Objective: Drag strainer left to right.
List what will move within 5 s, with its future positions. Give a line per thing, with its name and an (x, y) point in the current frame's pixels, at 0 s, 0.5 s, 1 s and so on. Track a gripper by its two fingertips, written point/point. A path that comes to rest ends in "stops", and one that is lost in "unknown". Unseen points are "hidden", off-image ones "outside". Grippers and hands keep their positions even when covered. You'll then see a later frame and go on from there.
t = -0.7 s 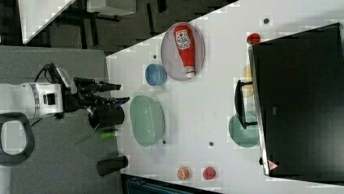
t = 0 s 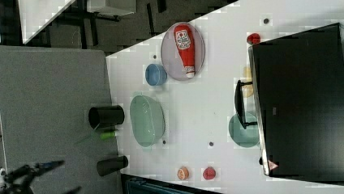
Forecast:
green oval strainer: (147, 121) (147, 121) (147, 121) (148, 121) (148, 122) (150, 120) (152, 119) (160, 119) (169, 115) (179, 113) (188, 112)
black robot gripper: (64, 162)/(81, 188) (100, 142)/(111, 162) (126, 129)/(133, 145) (138, 124)/(143, 142) (150, 119)/(153, 139) (153, 114)/(157, 135) (155, 111)/(159, 132) (164, 110)/(167, 133) (174, 106)/(178, 129) (185, 102)/(189, 127) (196, 102)/(199, 127)

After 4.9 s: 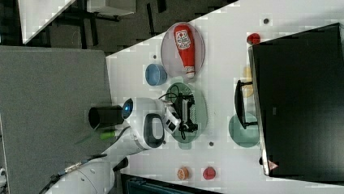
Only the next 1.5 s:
green oval strainer: (187, 113) (193, 112) (200, 111) (207, 110)
black robot gripper: (194, 102)/(197, 128) (200, 101)/(204, 126) (206, 100)/(211, 125) (213, 100)/(218, 123)

